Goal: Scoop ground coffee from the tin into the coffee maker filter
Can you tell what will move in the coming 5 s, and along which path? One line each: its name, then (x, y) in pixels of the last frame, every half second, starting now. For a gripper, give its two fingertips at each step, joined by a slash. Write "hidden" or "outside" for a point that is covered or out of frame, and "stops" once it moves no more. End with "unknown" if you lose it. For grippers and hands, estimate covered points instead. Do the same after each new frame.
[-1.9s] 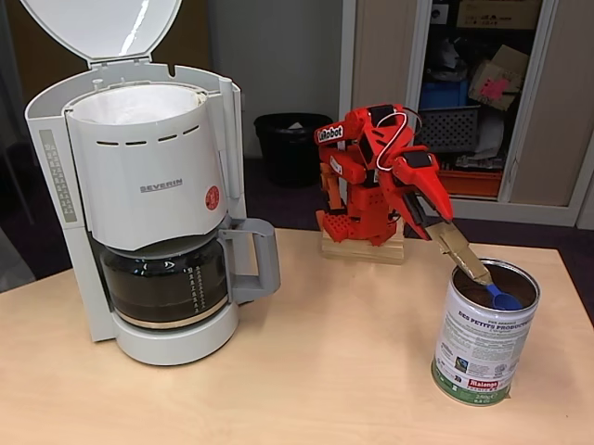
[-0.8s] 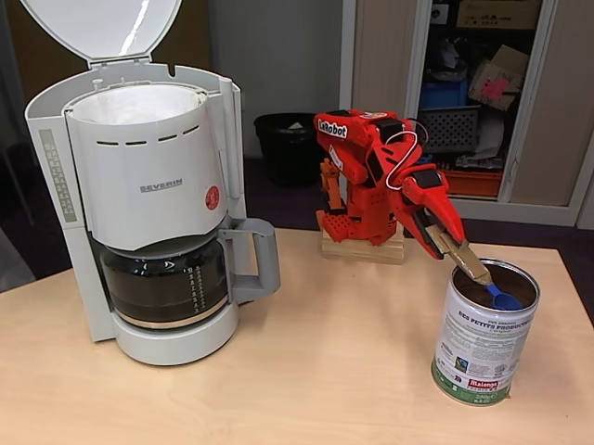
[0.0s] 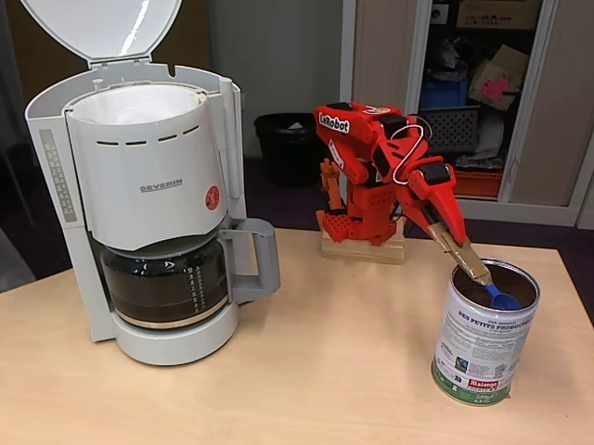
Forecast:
blue scoop with taped handle: (475, 266) (480, 261) (483, 256) (459, 252) (459, 262) (474, 265) (480, 259) (490, 253) (494, 248) (488, 244) (481, 239)
gripper: (456, 253)/(458, 251) (462, 246)/(463, 245) (471, 236)/(474, 235) (430, 228)/(433, 227) (444, 244)/(447, 243) (465, 253)/(468, 252) (468, 245)/(471, 244) (473, 236)/(476, 236) (488, 228)/(491, 227) (482, 230)/(485, 230) (467, 218)/(469, 217)

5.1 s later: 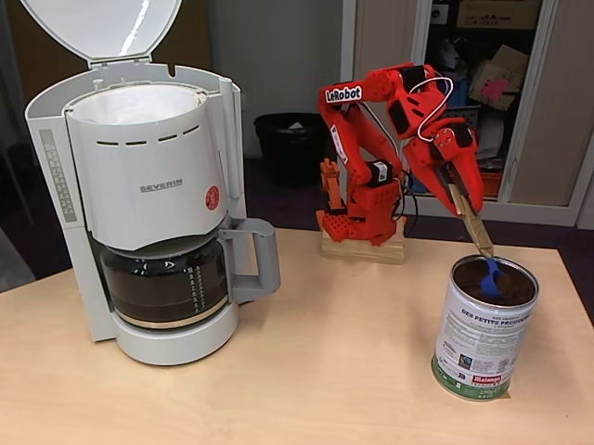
blue scoop with taped handle: (479, 238) (481, 232) (483, 218) (491, 185) (489, 166) (454, 156) (414, 123) (373, 72) (329, 12) (290, 0) (203, 30)
gripper: (468, 217)/(470, 216) (466, 220)/(467, 219) (471, 193)/(472, 192) (474, 179)/(474, 177) (475, 155)/(475, 152) (447, 152)/(447, 150) (413, 116)/(414, 113) (385, 67)/(386, 62) outside outside (234, 31)/(233, 27)

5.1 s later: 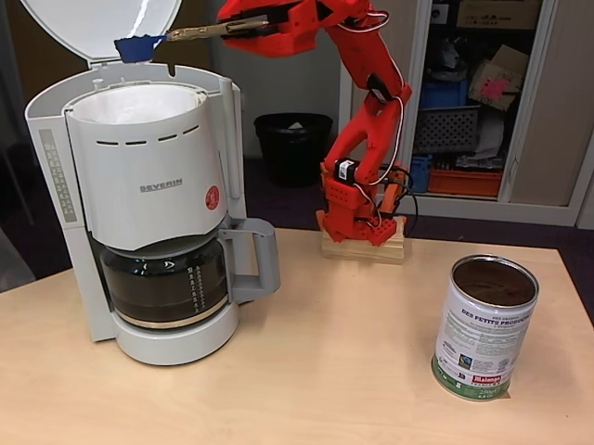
blue scoop with taped handle: (186, 36) (186, 27) (186, 21) (187, 25) (188, 30) (182, 32) (176, 31) (174, 29) (171, 26) (182, 18) (269, 12)
gripper: (224, 31)/(223, 27) (220, 17)/(219, 14) (225, 11)/(224, 8) (221, 23)/(220, 20) (224, 24)/(222, 23) (218, 27)/(216, 26) (215, 22)/(213, 23) (211, 18)/(210, 19) (210, 15)/(209, 16) (216, 15)/(215, 15) outside

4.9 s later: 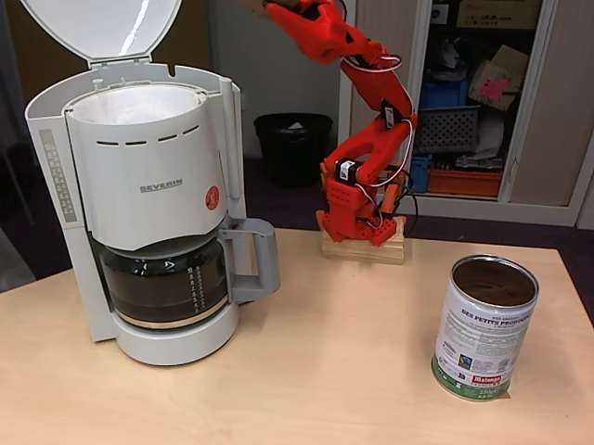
blue scoop with taped handle: (232, 0) (419, 58) (508, 165) (496, 201) (484, 237) (489, 255) (500, 265) stops
white coffee tin: (484, 328) (484, 328) (484, 328) (484, 328) (484, 328) (485, 330) (495, 336) stops
gripper: outside (417, 57)/(417, 54) (495, 144)/(496, 141) (477, 199)/(478, 198) (470, 217)/(472, 216) (483, 235)/(484, 234) (492, 252)/(494, 252) (487, 250)/(492, 248) (482, 246)/(491, 244) (469, 243)/(478, 243) (428, 248)/(431, 244)

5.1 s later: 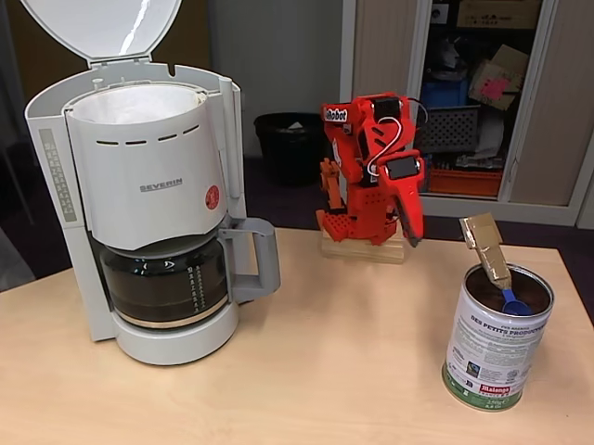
gripper: (415, 249)/(418, 244) (374, 268)/(374, 268) (364, 278)/(364, 278) (352, 285)/(352, 285) stops

